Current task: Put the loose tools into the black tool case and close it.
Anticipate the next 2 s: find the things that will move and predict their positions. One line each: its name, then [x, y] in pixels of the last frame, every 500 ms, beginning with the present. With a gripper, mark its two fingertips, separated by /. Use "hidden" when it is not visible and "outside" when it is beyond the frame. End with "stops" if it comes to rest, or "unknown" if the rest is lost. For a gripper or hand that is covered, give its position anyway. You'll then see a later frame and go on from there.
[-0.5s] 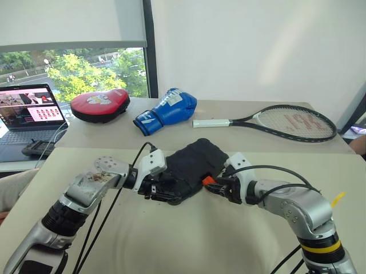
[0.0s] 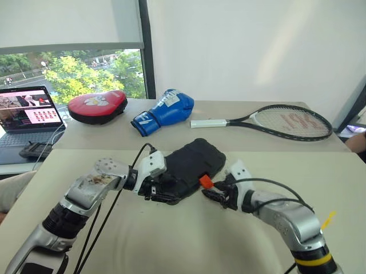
left gripper: [181, 199]/[176, 182] [182, 197]/[177, 180] [183, 195]/[177, 179] [171, 197]/[162, 181] [151, 201]/[139, 184]
right gripper: [201, 191]/[213, 184] [210, 186]/[213, 183] [204, 185]/[207, 183] [222, 193]/[232, 184] [250, 208]/[271, 190]

